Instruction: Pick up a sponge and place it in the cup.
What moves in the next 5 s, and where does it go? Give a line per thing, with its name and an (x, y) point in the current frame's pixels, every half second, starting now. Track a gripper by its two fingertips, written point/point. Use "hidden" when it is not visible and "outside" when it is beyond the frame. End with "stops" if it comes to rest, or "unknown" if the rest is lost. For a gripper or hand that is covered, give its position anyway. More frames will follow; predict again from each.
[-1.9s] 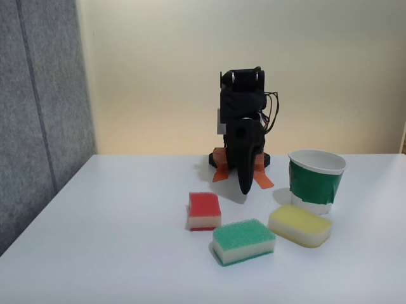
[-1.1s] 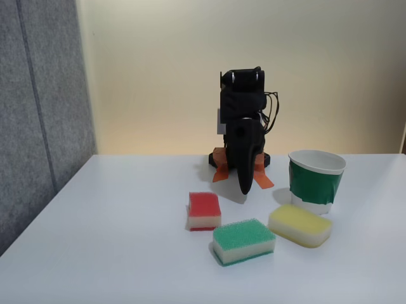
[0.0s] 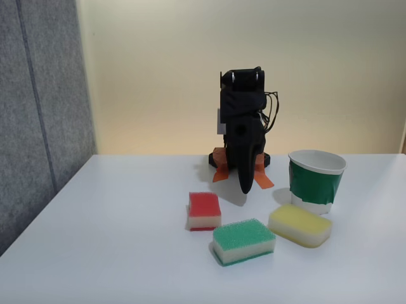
red and white sponge: (204, 211) (204, 211) (204, 211) (204, 211) (204, 211) (204, 211) (204, 211) (204, 211) (202, 209) (201, 208) (207, 183)
black robot gripper: (246, 193)/(245, 188) (245, 182)/(244, 179) (239, 166)/(239, 162) (218, 187)/(217, 182) (212, 196)/(211, 191) (220, 195)/(217, 187) (214, 205)/(207, 188) (209, 214)/(198, 189) (206, 220)/(197, 194) (202, 219)/(200, 205) (208, 193)/(207, 181)

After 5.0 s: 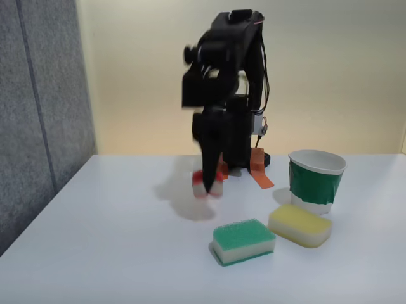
red and white sponge: (207, 183) (284, 136) (327, 124) (308, 138) (302, 145) (315, 142) (326, 140) (317, 143) (315, 159) (318, 169) (318, 169)
black robot gripper: (208, 193)/(207, 181) (289, 137)/(279, 131) (335, 123)/(319, 122) (316, 139)/(302, 134) (310, 147)/(297, 140) (323, 144)/(309, 137) (336, 145)/(318, 134) (335, 148)/(309, 134) (334, 148)/(304, 132) (303, 148)/(280, 133) (268, 159)/(254, 144)

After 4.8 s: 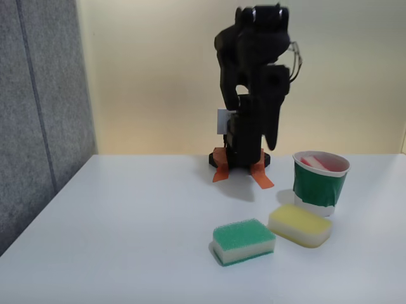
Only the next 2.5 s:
black robot gripper: (271, 150)/(255, 134) (264, 171)/(253, 157) (256, 189)/(251, 179) (249, 194)/(248, 189) stops

